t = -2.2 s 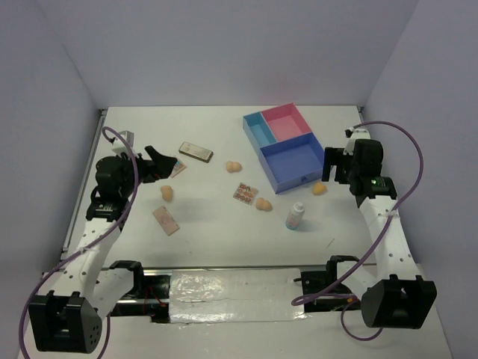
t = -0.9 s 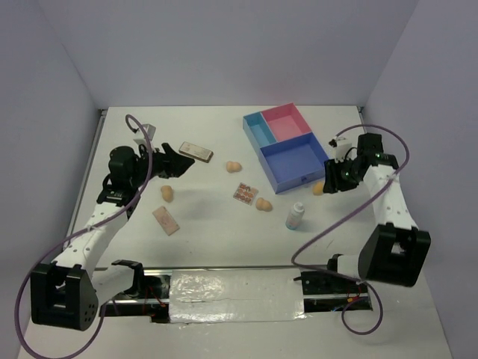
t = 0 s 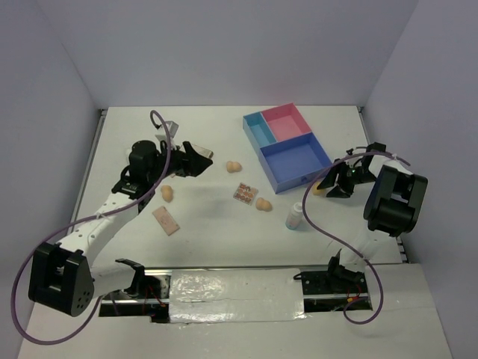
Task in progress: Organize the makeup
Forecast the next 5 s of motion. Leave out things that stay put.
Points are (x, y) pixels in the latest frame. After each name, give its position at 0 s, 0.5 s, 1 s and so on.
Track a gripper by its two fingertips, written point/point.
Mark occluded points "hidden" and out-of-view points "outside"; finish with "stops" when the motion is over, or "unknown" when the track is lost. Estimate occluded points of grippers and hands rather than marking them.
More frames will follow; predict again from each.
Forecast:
orange teardrop makeup sponge: (319, 188) (319, 188) (322, 184) (314, 160) (279, 138) (263, 138) (254, 127) stops
beige gourd-shaped makeup sponge: (234, 167) (234, 167) (234, 167) (234, 167) (234, 167) (234, 167) (234, 167) (234, 167) (239, 157) (248, 141) (256, 129)
robot's left gripper: (198, 158)/(211, 160) (203, 159)/(217, 161) (206, 160)/(220, 162) (208, 162)/(219, 164) (205, 168)/(217, 170) (207, 172)/(218, 173) (218, 163)/(228, 161) (220, 169)/(232, 166) (229, 164)/(231, 164) (234, 152)/(235, 152) (253, 126)/(254, 126)
robot's right gripper: (318, 188)/(327, 195) (318, 184)/(325, 192) (325, 186)/(327, 188) (320, 157)/(321, 157) (266, 121)/(267, 120) (257, 130)/(266, 125) (260, 136)/(270, 126) (264, 159)/(271, 142) (266, 166)/(272, 148) (273, 171)/(274, 168) (275, 181)/(277, 175)

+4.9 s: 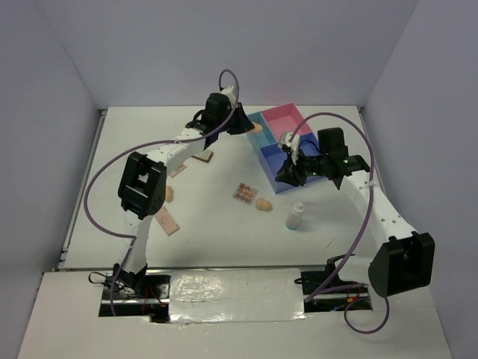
beige gourd-shaped makeup sponge: (255, 129) (261, 129) (263, 139) (263, 139) (263, 139) hidden (263, 139) stops
beige gourd-shaped makeup sponge: (264, 204) (264, 204) (264, 204) (264, 204) (264, 204) (261, 194) (261, 155) (262, 129) (261, 131) hidden (260, 130)
robot's left gripper: (252, 126)/(253, 126) (255, 127)/(261, 125) (258, 124)/(258, 124) (198, 124)/(214, 123) (174, 167)/(192, 165) (167, 179)/(184, 175) (161, 187)/(178, 182) (157, 191)/(176, 184) (161, 191)/(170, 188) (156, 200)/(171, 195) (161, 190)/(171, 188)
robot's right gripper: (275, 179)/(276, 174) (275, 184)/(277, 175) (267, 194)/(271, 180) (257, 209)/(261, 197) (259, 207)/(263, 199) (260, 203)/(261, 202) (258, 137)/(259, 136) (261, 128)/(262, 127) (256, 129)/(268, 122) (255, 138)/(263, 125) (256, 158)/(264, 146)

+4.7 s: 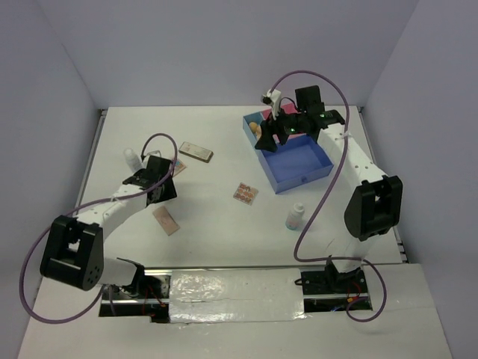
beige gourd-shaped makeup sponge: hidden hidden (188, 176) (236, 141) (264, 127) (264, 128) (260, 132) stops
robot's left gripper: (158, 197)/(171, 193) (163, 191)/(170, 189) (181, 181)/(181, 181) (239, 133)/(239, 133) (266, 122)/(266, 122) (261, 125)/(262, 125) (258, 126)/(266, 122) (250, 117)/(250, 117) (191, 138)/(208, 138) (168, 168)/(188, 167) (164, 178)/(184, 177)
robot's right gripper: (255, 147)/(263, 134) (257, 157)/(264, 145) (260, 154)/(267, 143) (272, 146)/(273, 145) (275, 148)/(276, 147) (275, 150)/(278, 147) (275, 152)/(281, 145) (277, 162)/(283, 154) (278, 185)/(284, 170) (271, 214)/(274, 193) (282, 220)/(279, 197)

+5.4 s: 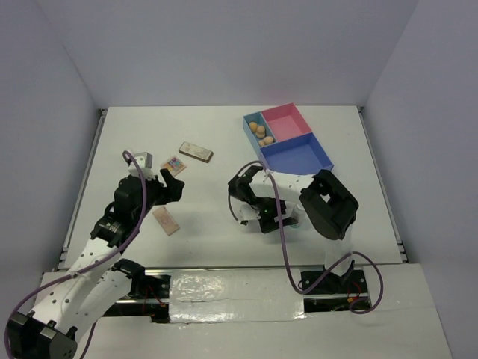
white bottle with teal base: (297, 215) (296, 215) (287, 211) (275, 161) (286, 125) (288, 114) (285, 121) (285, 126) stops
robot's left gripper: (163, 183)/(183, 181) (163, 183)/(182, 181) (163, 183)/(183, 181) (165, 170)/(185, 169) (167, 169)/(187, 168) (165, 170)/(185, 168) (164, 169)/(184, 166) (163, 168)/(183, 164) (163, 174)/(163, 174) (131, 189)/(153, 179) (125, 174)/(146, 167)
robot's right gripper: (297, 222)/(290, 200) (305, 225)/(299, 206) (300, 221)/(296, 209) (261, 162)/(264, 150) (277, 124)/(286, 117) (278, 117)/(286, 112) (278, 114)/(285, 106) (277, 118)/(288, 106) (271, 128)/(279, 113) (270, 144)/(274, 133) (271, 142)/(275, 130)

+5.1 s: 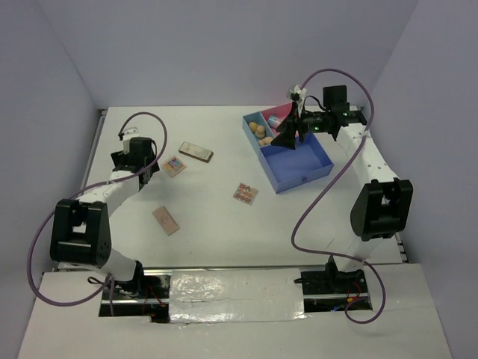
white and pale blue bottle: hidden (135, 163) (166, 144) (223, 127) (278, 123) (274, 122) stops
robot's left gripper: (125, 171)/(146, 164) (128, 161)/(139, 157) (150, 143)/(162, 140) (231, 117)/(239, 115) (273, 116)/(281, 113) (267, 117)/(276, 114) (265, 119)/(278, 115) (249, 97)/(249, 97) (160, 146)/(182, 140) (143, 181)/(166, 172) (142, 184)/(165, 175)
robot's right gripper: (271, 143)/(275, 130) (271, 145)/(275, 133) (272, 146)/(277, 135) (289, 135)/(290, 134) (298, 136)/(300, 135) (298, 140)/(301, 138) (295, 144)/(302, 137) (277, 160)/(284, 147) (240, 194)/(250, 176) (238, 203)/(250, 186) (241, 202)/(251, 188)

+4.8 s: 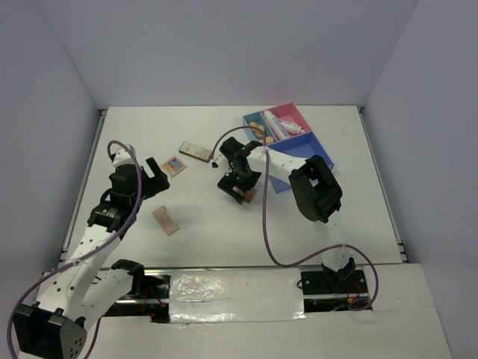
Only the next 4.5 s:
square brown eyeshadow palette: (246, 194) (246, 189) (250, 170) (286, 161) (297, 162) stops
robot's left gripper: (142, 184)/(165, 175) (154, 182)/(155, 182) (152, 197)/(165, 191) (150, 201)/(169, 192) (151, 205)/(171, 196) (154, 213)/(173, 203) (157, 223)/(171, 214) (155, 225)/(174, 214) (155, 224)/(173, 215) (164, 219)/(176, 213)
robot's right gripper: (240, 203)/(252, 187) (241, 202)/(250, 189) (247, 176)/(256, 161) (281, 164)/(294, 155) (291, 169)/(305, 162) (290, 166)/(309, 158) (284, 141)/(298, 135) (279, 147)/(291, 141) stops

